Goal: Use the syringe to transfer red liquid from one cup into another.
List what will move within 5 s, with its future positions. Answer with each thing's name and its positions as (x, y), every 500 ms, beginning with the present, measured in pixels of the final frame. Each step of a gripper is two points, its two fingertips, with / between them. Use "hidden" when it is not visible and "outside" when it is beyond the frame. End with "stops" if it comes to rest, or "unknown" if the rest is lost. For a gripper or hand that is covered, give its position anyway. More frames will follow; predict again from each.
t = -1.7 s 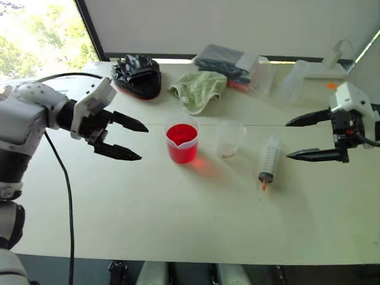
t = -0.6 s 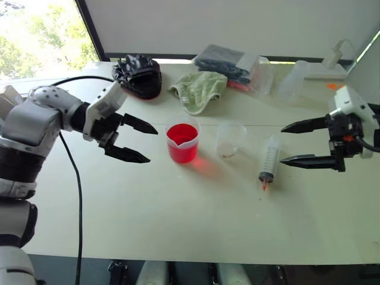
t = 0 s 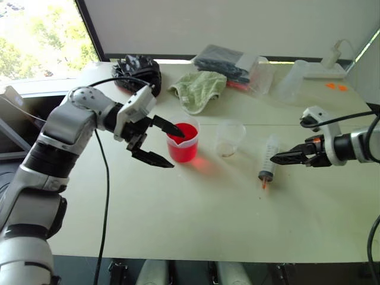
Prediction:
clear syringe with orange tip: (270, 160) (270, 160) (271, 160) (265, 158) (263, 157) (266, 150) (240, 91) (206, 37) (183, 63) (172, 95) (167, 101)
left gripper: (185, 136)/(175, 166) (188, 135)/(178, 166) (192, 135)/(182, 166) (194, 137)/(184, 168) (193, 136)/(184, 167) (190, 131)/(182, 162) (175, 101)/(171, 131) (159, 69)/(160, 98) (157, 58)/(160, 88) (161, 52)/(166, 78) (162, 60)/(163, 84)
right gripper: (284, 155)/(270, 159) (281, 155)/(264, 159) (278, 155)/(259, 160) (273, 154)/(253, 155) (270, 154)/(252, 154) (273, 148)/(256, 148) (249, 89)/(226, 91) (217, 38)/(190, 42) (191, 66)/(167, 73) (180, 94)/(159, 102) (175, 100)/(155, 109)

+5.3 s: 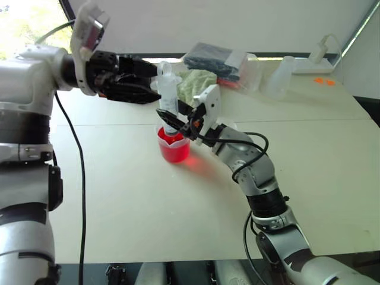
left gripper: (161, 72)/(161, 97) (163, 79)/(164, 86) (169, 80)/(172, 83) (174, 78)/(176, 81) (175, 77)/(177, 79) (176, 74)/(178, 75) (177, 67)/(179, 69) (177, 66)/(179, 73) (177, 65)/(179, 76) (173, 63)/(175, 78) (149, 63)/(153, 77)

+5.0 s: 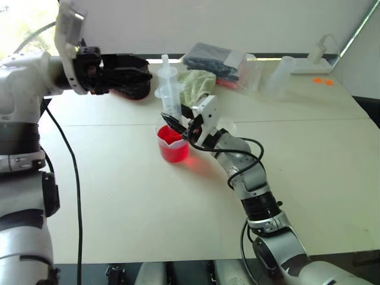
clear syringe with orange tip: (170, 99) (184, 65) (188, 57) (198, 58) (235, 70) (236, 83) (235, 84) (235, 86) (234, 89) (233, 92) (232, 94)
left gripper: (149, 63)/(153, 77) (147, 71)/(151, 84) (151, 74)/(156, 85) (155, 71)/(160, 83) (167, 73)/(171, 85) (202, 49)/(206, 62) (227, 45)/(230, 59) (236, 47)/(239, 58) (244, 50)/(247, 56) (249, 54)/(251, 57) (248, 59)/(250, 62)
right gripper: (178, 105)/(161, 113) (191, 77)/(170, 84) (197, 71)/(172, 77) (205, 72)/(182, 78) (240, 82)/(217, 85) (241, 93)/(219, 96) (240, 94)/(218, 98) (240, 96)/(218, 99) (240, 97)/(218, 101) stops

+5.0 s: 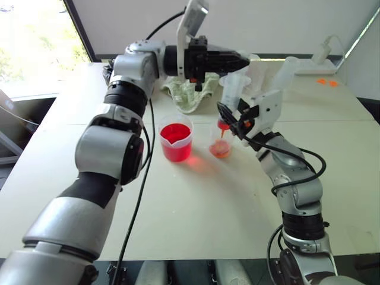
clear syringe with orange tip: (232, 94) (231, 96) (231, 98) (233, 98) (239, 91) (237, 87) (241, 83) (257, 80) (282, 107) (280, 138) (269, 143)
left gripper: (248, 59)/(250, 62) (245, 66)/(247, 69) (243, 72)/(245, 75) (244, 71)/(247, 81) (232, 69)/(234, 86) (197, 69)/(202, 83) (174, 84)/(180, 97) (168, 98)/(175, 109) (171, 113)/(178, 125) (172, 118)/(179, 132) (175, 119)/(181, 133)
right gripper: (239, 99)/(217, 103) (238, 100)/(217, 103) (238, 100)/(216, 103) (241, 99)/(219, 102) (247, 92)/(224, 95) (245, 90)/(221, 92) (250, 88)/(225, 89) (265, 84)/(241, 86) (287, 109)/(268, 111) (286, 134)/(268, 138) (277, 137)/(258, 141)

